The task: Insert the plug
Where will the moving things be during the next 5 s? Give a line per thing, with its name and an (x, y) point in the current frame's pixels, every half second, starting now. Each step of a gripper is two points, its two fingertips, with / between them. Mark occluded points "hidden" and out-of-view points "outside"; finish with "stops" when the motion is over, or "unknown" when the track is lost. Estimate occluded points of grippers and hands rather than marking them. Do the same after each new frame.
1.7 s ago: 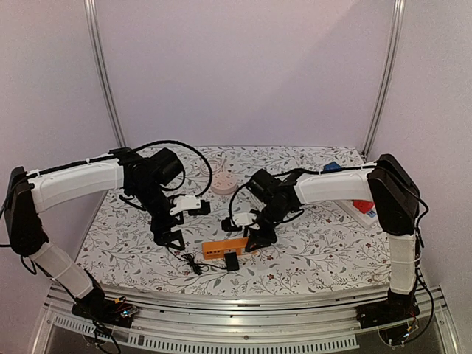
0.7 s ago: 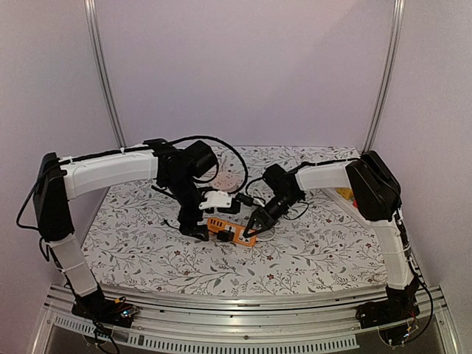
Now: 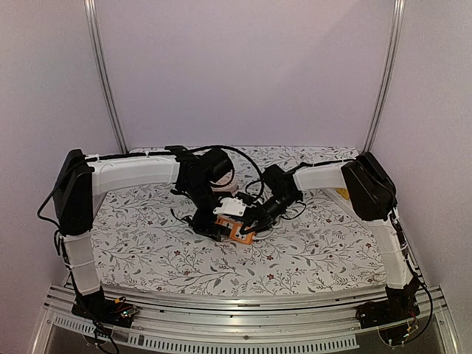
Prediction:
orange power strip: (231, 229) (230, 229) (228, 230) (226, 235) (217, 243) (213, 248) stops
black power adapter: (222, 231) (221, 229) (221, 228) (220, 232) (213, 240) (210, 243) stops
round pink socket hub: (223, 183) (223, 183) (223, 183) (223, 183) (223, 183) (223, 183) (223, 183) (223, 183) (224, 184) (246, 209) (258, 225)
bundled white cord: (265, 210) (266, 211) (267, 212) (268, 213) (271, 216) (271, 216) (271, 216) (271, 216) (271, 216) (277, 218) (281, 219)
robot's left gripper: (227, 216)/(218, 240) (215, 208)/(205, 233) (217, 218)/(210, 235) (214, 226)/(209, 238) (199, 243)/(196, 254) (198, 240)/(194, 263) (201, 198)/(198, 222) (206, 159)/(219, 172) (212, 176)/(223, 183) (238, 197)/(243, 205) (246, 210)/(249, 223)
robot's right gripper: (243, 234)/(246, 235) (242, 232)/(245, 234) (241, 232)/(244, 233) (240, 231)/(247, 236) (253, 213)/(264, 213) (262, 206)/(274, 202) (267, 194)/(279, 189) (272, 200)/(286, 194) (274, 203)/(287, 197) (275, 206)/(289, 201) (288, 182)/(304, 181)

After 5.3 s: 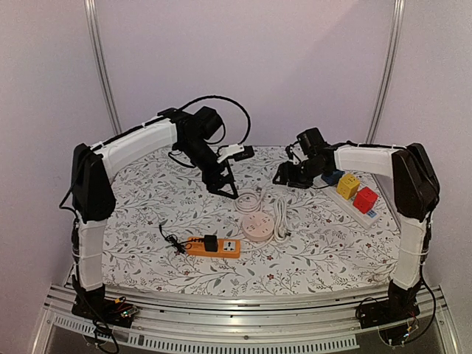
round pink socket hub: (258, 226) (258, 226) (258, 227) (257, 229) (265, 213) (261, 219) (262, 224) (263, 229) (262, 234) stops
pink plug: (266, 187) (266, 187) (263, 186) (265, 176) (269, 161) (269, 151) (268, 148) (271, 150) (276, 164) stops
robot's left gripper: (232, 183)/(235, 197) (208, 184)/(214, 198) (207, 182)/(213, 196) (205, 179)/(212, 193) (208, 171)/(212, 190) (240, 144)/(242, 173) (252, 166)/(253, 185) (252, 175)/(252, 177) (257, 181)/(256, 184) (254, 178)/(253, 181) (255, 176)/(253, 179)
robot's right gripper: (274, 181)/(288, 184) (257, 189)/(267, 193) (252, 190)/(257, 193) (257, 181)/(263, 183) (266, 158)/(272, 158) (265, 152)/(269, 151) (263, 152)/(267, 150) (265, 153)/(272, 145) (286, 158)/(281, 139) (287, 165)/(281, 152) (278, 170)/(274, 157)

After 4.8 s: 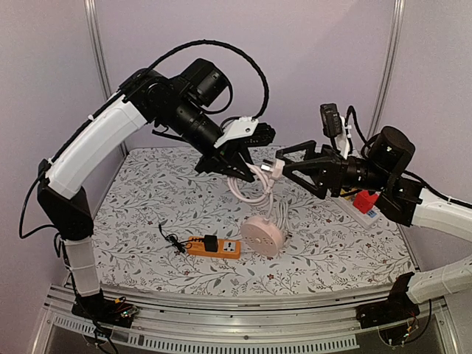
orange power strip: (213, 248) (213, 248) (213, 248) (213, 248) (213, 248) (214, 245) (222, 247) (226, 252) stops
black power adapter: (210, 243) (210, 243) (210, 243) (210, 243) (210, 243) (211, 240) (221, 242) (225, 247) stops
round pink socket hub: (262, 236) (261, 235) (279, 231) (337, 215) (312, 232) (314, 235) (340, 238) (335, 250) (327, 265) (309, 271) (309, 271)
pink plug: (276, 168) (276, 167) (301, 155) (343, 140) (339, 157) (339, 163) hidden hidden hidden hidden hidden
bundled white cord: (282, 222) (282, 222) (282, 222) (282, 222) (282, 222) (285, 218) (290, 215) (291, 213) hidden (291, 213) (291, 213)
robot's left gripper: (255, 176)/(253, 179) (254, 176)/(253, 180) (250, 168)/(240, 202) (182, 220)/(178, 245) (195, 226)/(192, 252) (198, 238)/(197, 250) (201, 240)/(204, 252) (204, 255)/(207, 278) (190, 223)/(193, 245) (189, 227)/(193, 248) (190, 228)/(194, 248)
robot's right gripper: (284, 168)/(277, 154) (269, 173)/(267, 165) (281, 165)/(282, 161) (334, 144)/(339, 141) (331, 161)/(337, 158) (334, 164)/(340, 161) (339, 169)/(348, 167) (321, 196)/(330, 193) (265, 235)/(273, 232) (239, 246)/(247, 243) (241, 243)/(249, 240)

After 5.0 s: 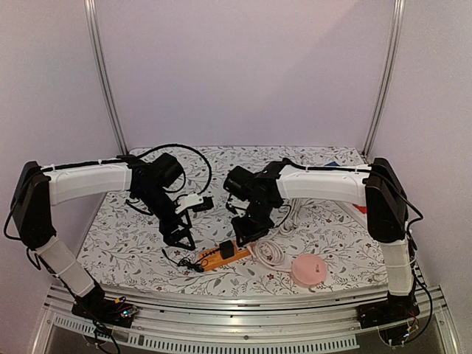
robot's left gripper: (190, 228)/(194, 248) (190, 228)/(194, 248) (190, 228)/(193, 249) (190, 228)/(193, 249) (190, 229)/(193, 249) (190, 234)/(193, 252) (191, 247)/(194, 257) (203, 260)/(205, 270) (204, 262)/(205, 272) (202, 262)/(203, 272) (200, 260)/(202, 270)
robot's right gripper: (241, 243)/(249, 240) (239, 248)/(247, 244) (244, 247)/(252, 243) (241, 249)/(248, 244) (242, 247)/(249, 243) (242, 248)/(250, 243) (242, 248)/(250, 243) (244, 247)/(252, 243) (248, 247)/(255, 242) (247, 247)/(260, 239) (245, 233)/(257, 227)

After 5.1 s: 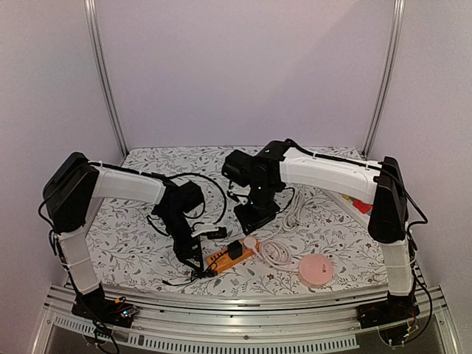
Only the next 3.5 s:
robot's left gripper: (200, 260)/(201, 270) (196, 253)/(197, 264) (194, 253)/(196, 264) (187, 229)/(190, 241) (174, 219)/(178, 232) (134, 195)/(145, 206) (95, 200)/(119, 207) unknown
robot's right gripper: (246, 232)/(257, 227) (248, 239)/(253, 236) (251, 240)/(254, 239) (250, 235)/(254, 233) (251, 243)/(254, 241) (283, 198)/(305, 191) (362, 187)/(389, 192) unknown

